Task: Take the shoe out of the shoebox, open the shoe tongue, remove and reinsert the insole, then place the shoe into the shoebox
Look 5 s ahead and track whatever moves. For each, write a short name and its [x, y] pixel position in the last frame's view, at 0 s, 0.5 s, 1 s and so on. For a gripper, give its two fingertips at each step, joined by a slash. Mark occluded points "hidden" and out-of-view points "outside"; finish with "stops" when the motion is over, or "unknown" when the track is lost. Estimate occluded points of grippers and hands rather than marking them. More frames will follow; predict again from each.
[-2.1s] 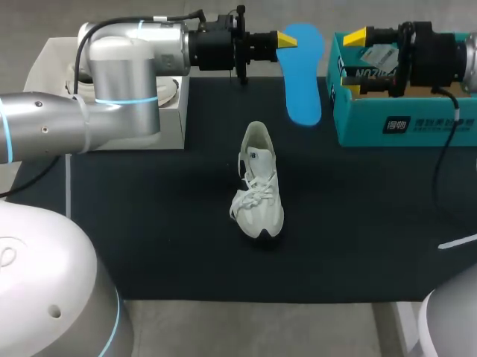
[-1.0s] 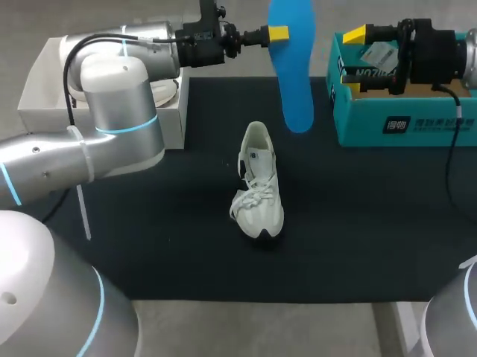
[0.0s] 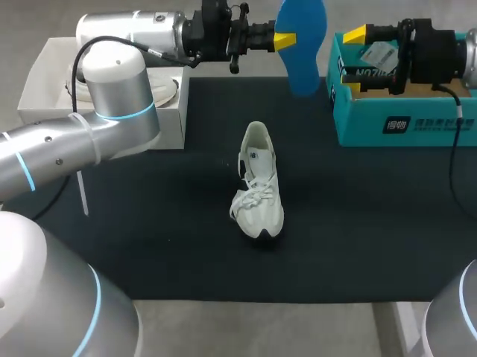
black and blue insole: [302, 40] [301, 45] [302, 44] [305, 43] [309, 50] [312, 50] [313, 50] [313, 50] [312, 43] [304, 36] [298, 32]
robot's left gripper: [295, 36]/[295, 37] [295, 45]/[295, 47] [294, 49]/[294, 51] [298, 54]/[298, 55] [303, 63]/[303, 65] [307, 60]/[306, 61] [307, 59]/[307, 60] [294, 53]/[291, 68] [247, 54]/[235, 85] [196, 75]/[179, 106] [183, 100]/[164, 126]
robot's right gripper: [343, 41]/[341, 77] [343, 41]/[341, 77] [343, 41]/[341, 77] [342, 37]/[340, 74] [330, 36]/[329, 68] [315, 49]/[315, 60] [315, 56]/[315, 59] [316, 55]/[316, 57] [317, 52]/[317, 54] [308, 46]/[308, 48] [300, 41]/[300, 43]

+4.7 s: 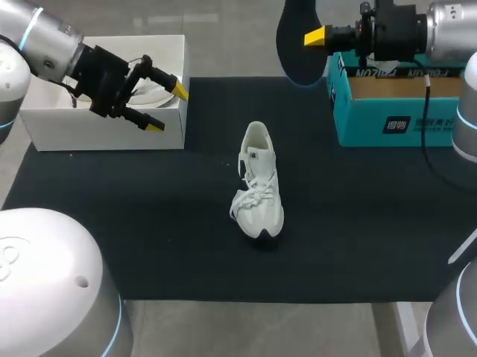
black and blue insole: [301, 33] [296, 32] [294, 31] [289, 25] [289, 25] [288, 26] [283, 34] [278, 42] [271, 51] [262, 64] [257, 76]
robot's left gripper: [187, 98]/[166, 126] [188, 92]/[168, 117] [191, 89]/[171, 113] stops
robot's right gripper: [304, 42]/[305, 44] [299, 42]/[299, 44] [298, 38]/[298, 40] [292, 35]/[293, 36] [292, 35]/[293, 36] [292, 35]/[293, 36] [294, 42]/[295, 43] [277, 61]/[278, 61] [274, 71]/[275, 71] [265, 86]/[266, 86] [260, 100]/[261, 100]

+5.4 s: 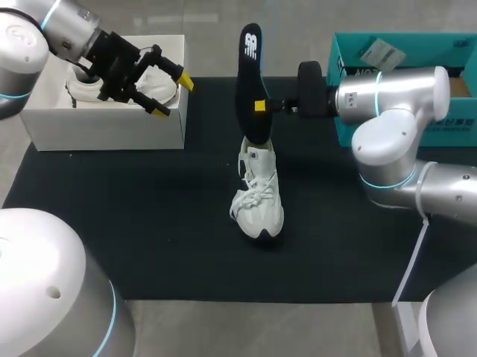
black and blue insole: [253, 86] [253, 90] [253, 95] [255, 108] [257, 120] [257, 127] [257, 120] [258, 113] [259, 119] [258, 127] [258, 133]
robot's right gripper: [255, 107]/[256, 107] [257, 105]/[258, 105] [254, 117]/[255, 117] [260, 125]/[261, 125] [259, 141]/[260, 141] [257, 152]/[258, 152] [260, 138]/[261, 138] [260, 129]/[260, 129] [258, 144]/[259, 144] [260, 146]/[261, 146] [260, 126]/[263, 125]

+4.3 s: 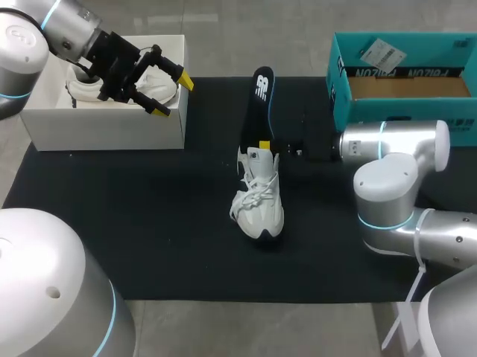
black and blue insole: [259, 125] [258, 131] [257, 136] [256, 141] [257, 141] [255, 149] [254, 161] [256, 159] [254, 165] [255, 171] [256, 174]
robot's right gripper: [260, 147]/[260, 147] [258, 134]/[265, 133] [259, 130]/[260, 130] [258, 145]/[259, 144] [260, 126]/[262, 125] [254, 138]/[254, 138] [252, 151]/[253, 150] [255, 133]/[258, 132] [252, 141]/[253, 141] [251, 154]/[251, 154] [253, 140]/[257, 139]

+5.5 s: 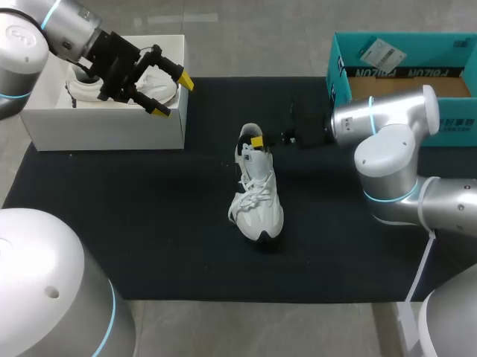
robot's right gripper: [252, 145]/[252, 145] [253, 152]/[254, 152] [249, 144]/[261, 142] [254, 137]/[268, 137] [259, 132]/[260, 132] [252, 134]/[252, 134] [251, 134]/[251, 134] [255, 144]/[255, 144] [253, 150]/[253, 150] [253, 164]/[253, 164] [255, 163]/[255, 163]

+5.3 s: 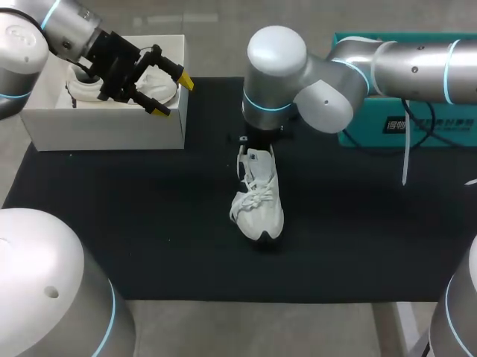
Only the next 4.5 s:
robot's right gripper: [256, 157]/[256, 157] [252, 159]/[252, 159] [257, 168]/[258, 168] [258, 166]/[259, 166] [262, 156]/[262, 156] [259, 161]/[259, 161] [247, 160]/[266, 160] [238, 160]/[273, 161] stops

